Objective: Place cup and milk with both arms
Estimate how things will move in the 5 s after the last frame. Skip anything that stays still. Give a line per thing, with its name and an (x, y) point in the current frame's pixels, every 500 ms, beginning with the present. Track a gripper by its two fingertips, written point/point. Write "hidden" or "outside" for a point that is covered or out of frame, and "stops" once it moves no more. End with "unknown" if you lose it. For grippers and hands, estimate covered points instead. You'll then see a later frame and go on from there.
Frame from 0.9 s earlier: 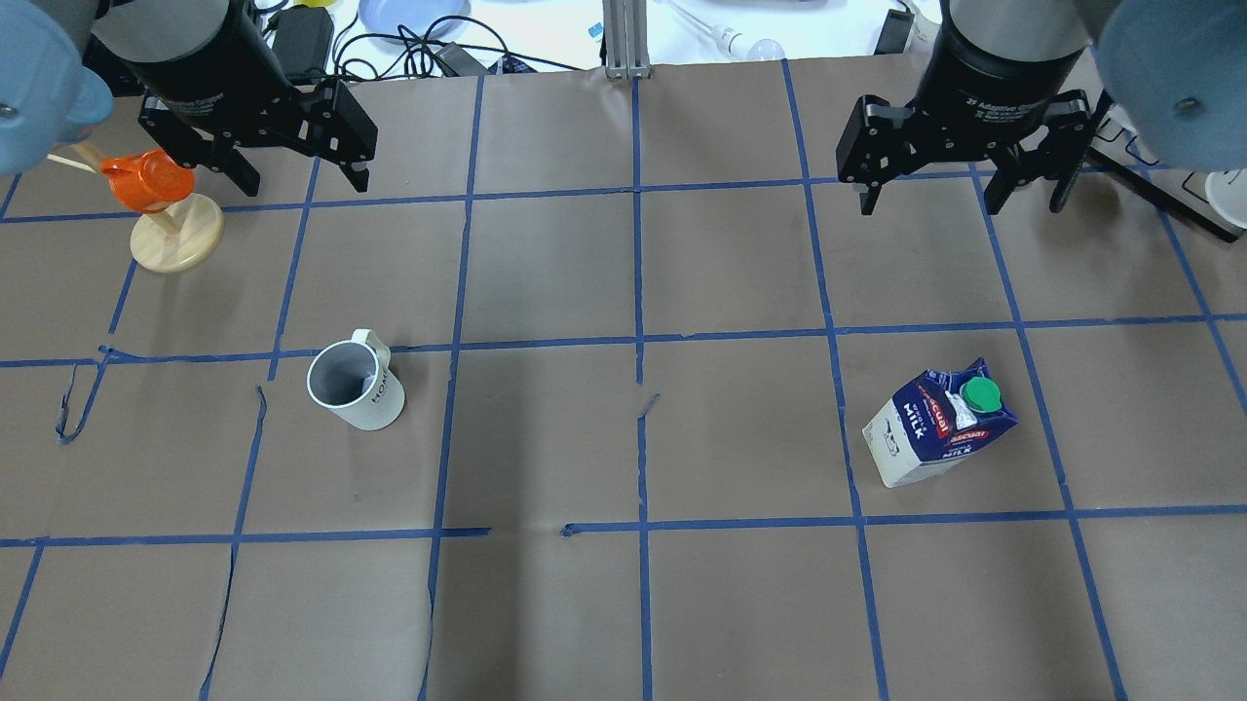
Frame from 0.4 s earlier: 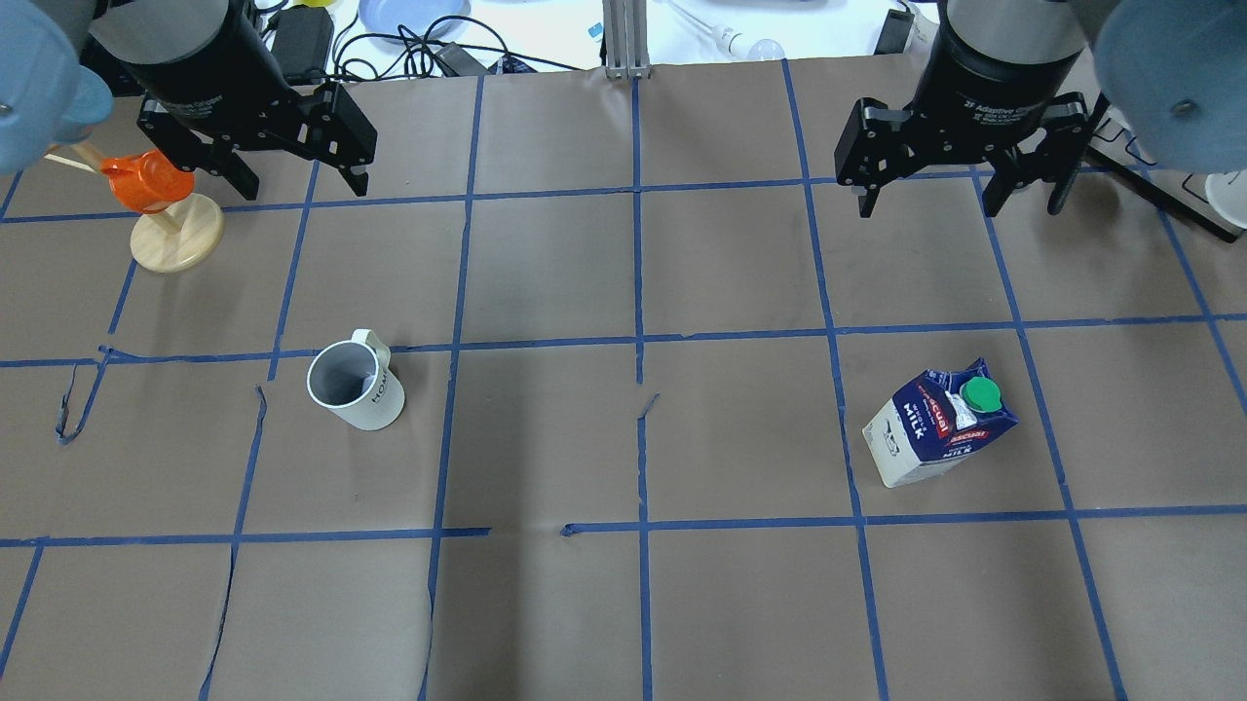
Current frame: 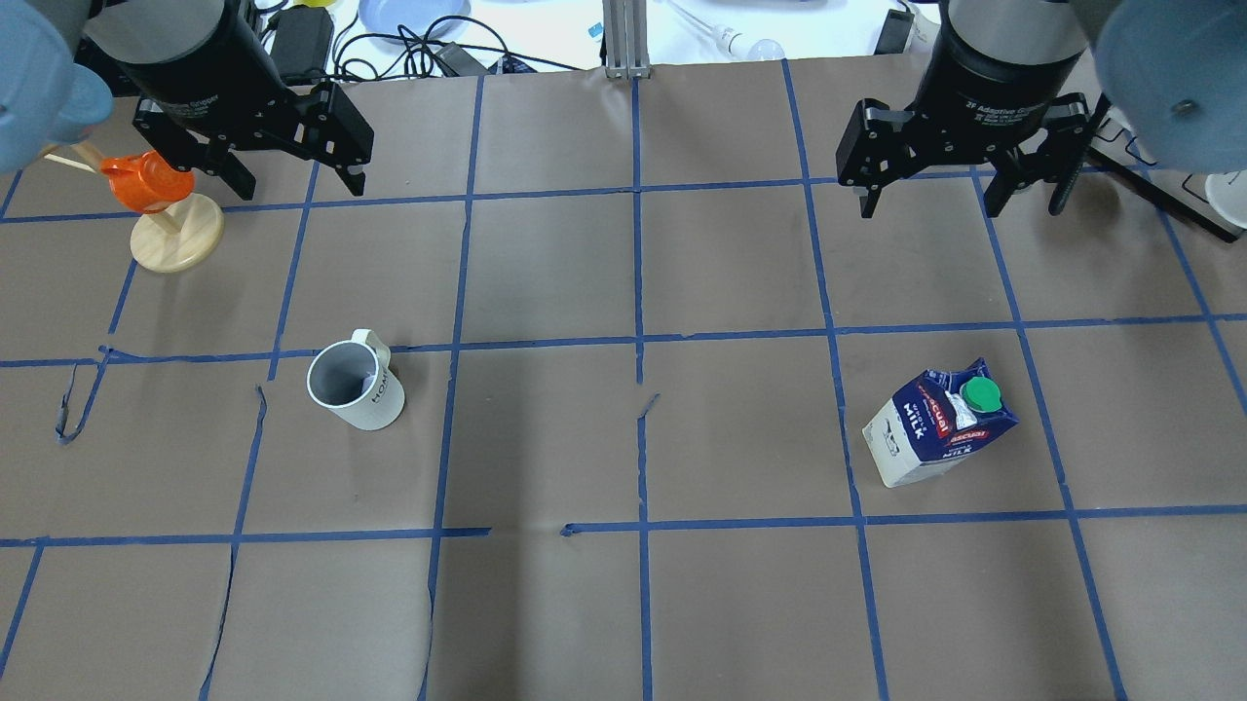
white mug: (357, 382) (357, 382) (357, 382) (357, 382) (357, 382) (357, 382) (357, 382) (357, 382) (362, 368) (387, 326) (498, 265)
robot's left gripper: (256, 193)/(357, 187) (255, 192)/(356, 187) (257, 192)/(357, 186) (248, 199)/(348, 193) (223, 271)/(311, 263) (233, 355)/(309, 347) (264, 383)/(333, 375) (290, 389)/(341, 382) (328, 390)/(332, 389) (353, 334)/(357, 334) (459, 267)/(462, 266)
robot's right gripper: (870, 208)/(984, 208) (869, 208)/(984, 208) (869, 208)/(984, 208) (868, 208)/(983, 208) (871, 212)/(986, 210) (892, 253)/(999, 237) (917, 313)/(1012, 288) (926, 351)/(1017, 328) (929, 343)/(1019, 322) (942, 368)/(1032, 351) (938, 386)/(1026, 372)

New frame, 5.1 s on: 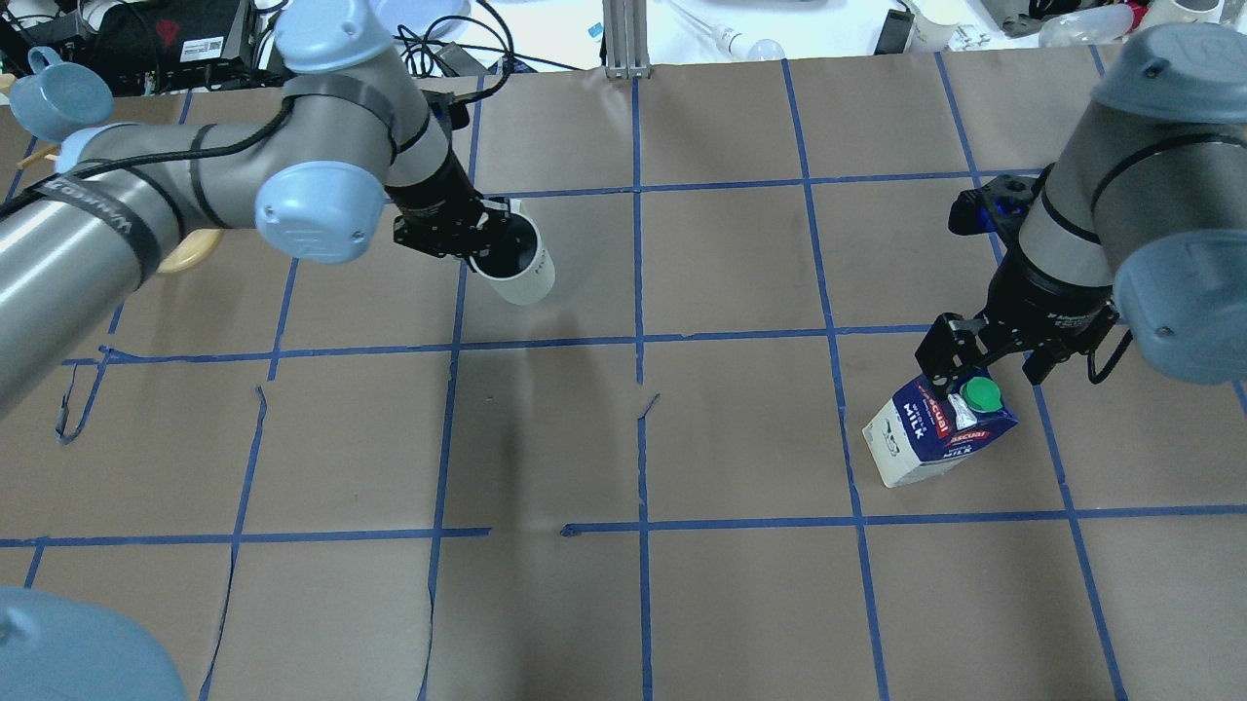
white mug: (512, 257) (604, 268) (625, 287) stops
blue and white milk carton: (935, 425) (936, 424) (939, 422) (938, 412) (938, 344) (900, 267) (813, 250) (734, 263) (713, 269) stops
robot's left gripper: (475, 265)/(479, 265) (572, 274)/(576, 274) (592, 293)/(596, 292) (598, 287)/(603, 287) (570, 270)/(620, 266) (439, 231)/(515, 227) (323, 195)/(409, 199) (278, 185)/(372, 191) (267, 168)/(361, 173) stops
robot's right gripper: (938, 389)/(1026, 375) (935, 404)/(1022, 391) (944, 408)/(1002, 401) (953, 398)/(1000, 392) (964, 322)/(1012, 318) (917, 231)/(964, 229) (813, 211)/(856, 211) (725, 234)/(767, 236) (697, 241)/(741, 244) (691, 207)/(774, 213) (765, 173)/(867, 176)

